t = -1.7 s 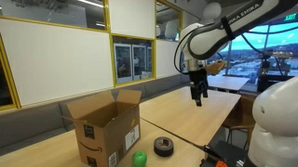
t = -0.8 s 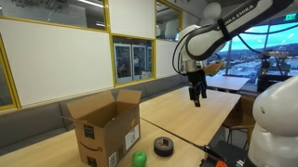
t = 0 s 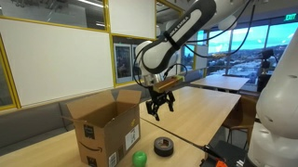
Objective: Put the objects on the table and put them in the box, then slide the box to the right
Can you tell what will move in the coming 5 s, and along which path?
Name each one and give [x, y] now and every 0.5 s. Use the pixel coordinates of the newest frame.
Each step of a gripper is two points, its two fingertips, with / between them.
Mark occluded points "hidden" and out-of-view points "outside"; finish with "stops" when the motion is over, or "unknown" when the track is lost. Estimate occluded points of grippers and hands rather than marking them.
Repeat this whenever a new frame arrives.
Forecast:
gripper: [172, 111]/[159, 120] [150, 123]/[132, 130] [145, 149]/[126, 157] [130, 162]/outside [119, 156]/[101, 159] [117, 159]/[98, 163] outside outside outside outside outside

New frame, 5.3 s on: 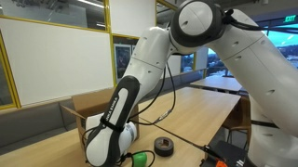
crumpled foil ball: hidden hidden hidden hidden hidden hidden hidden [119, 147] [131, 121] [132, 102] [126, 98]
gripper: outside outside outside outside outside outside [116, 165]/[111, 164] [125, 140]/[120, 139] [137, 115]/[132, 115] [137, 96]/[133, 96] [131, 93]/[127, 92]

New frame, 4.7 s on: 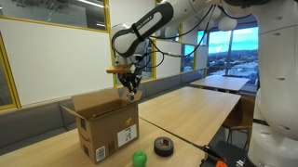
crumpled foil ball: [131, 96] [121, 100] [114, 102] hidden hidden hidden hidden hidden hidden hidden hidden
gripper: [136, 92]/[132, 92] [126, 94]/[122, 94] [118, 102]/[115, 101] [119, 120]/[114, 120] [122, 123]/[111, 123] [127, 113]/[115, 114] [130, 95]/[118, 95] [139, 79]/[127, 80] [147, 82]/[135, 86] [156, 96]/[142, 101] [158, 112]/[144, 115]

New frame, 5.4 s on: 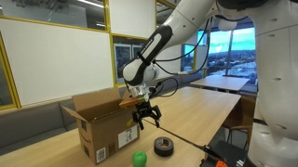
green apple: [139, 159] [139, 159] [139, 159] [139, 159] [139, 159] [142, 150] [139, 148] [139, 146] [140, 144] [142, 142] [143, 139]
gripper: [158, 127]/[144, 129] [151, 141]/[137, 140] [147, 149]/[133, 145] [147, 158]/[133, 152] [149, 163]/[135, 157] [149, 159]/[136, 153] [148, 158]/[135, 153] [147, 154]/[135, 149] [146, 149]/[134, 145] [148, 146]/[137, 142] [149, 141]/[140, 137]

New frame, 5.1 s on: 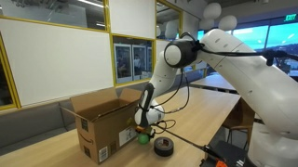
green apple: [143, 138] [145, 133] [146, 129] [150, 119] [153, 103] [145, 89] [133, 86] [121, 90] [114, 102] [111, 110] hidden
gripper: [149, 140]/[140, 137] [149, 139]/[140, 136] [150, 133]/[141, 130] [157, 122]/[148, 120] [159, 104]/[150, 103] [152, 90]/[142, 87] [139, 85]/[129, 81] [127, 92]/[116, 87] [119, 104]/[108, 101] [119, 113]/[106, 110] [121, 110]/[108, 107]

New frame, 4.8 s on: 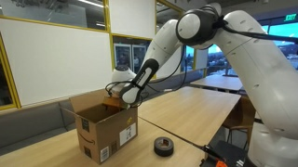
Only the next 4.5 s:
gripper: [120, 112]/[107, 110] [124, 101]/[112, 99] [138, 86]/[126, 83] [154, 86]/[143, 86] [159, 102]/[147, 102] [162, 113]/[151, 112] [169, 112]/[158, 111] [171, 116]/[161, 114] [167, 124]/[158, 120] [166, 131]/[157, 126]

